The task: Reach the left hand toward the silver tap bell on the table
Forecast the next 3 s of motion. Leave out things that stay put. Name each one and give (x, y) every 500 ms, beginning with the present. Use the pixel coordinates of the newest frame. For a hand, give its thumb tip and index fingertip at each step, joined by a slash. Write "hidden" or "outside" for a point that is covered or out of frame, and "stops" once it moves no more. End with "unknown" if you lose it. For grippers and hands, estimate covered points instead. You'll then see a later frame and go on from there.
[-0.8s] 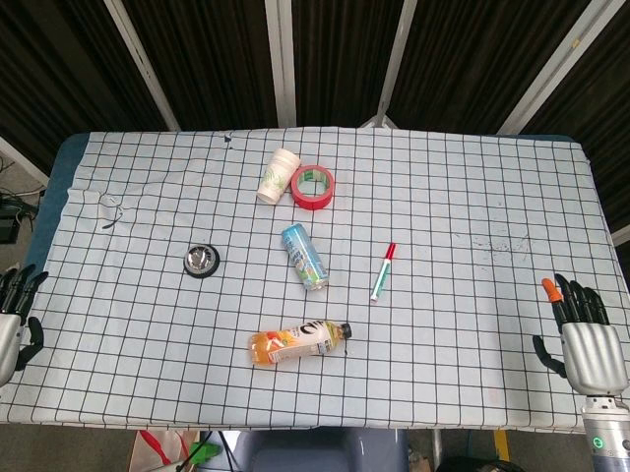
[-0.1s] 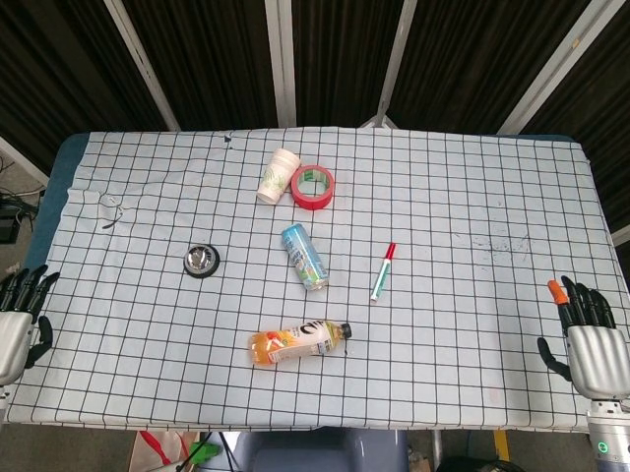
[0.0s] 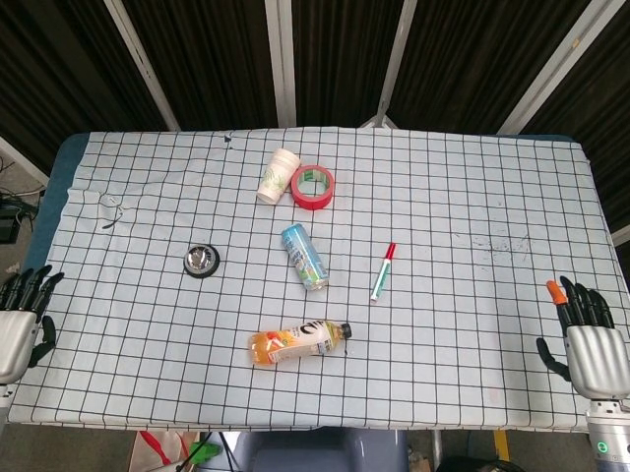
left hand: (46, 318)/(63, 274) (73, 302)/(93, 263) (137, 285)/(158, 251) (187, 272)/(207, 242) (207, 269)/(227, 243) (210, 269)/(229, 243) (165, 263)/(188, 226)

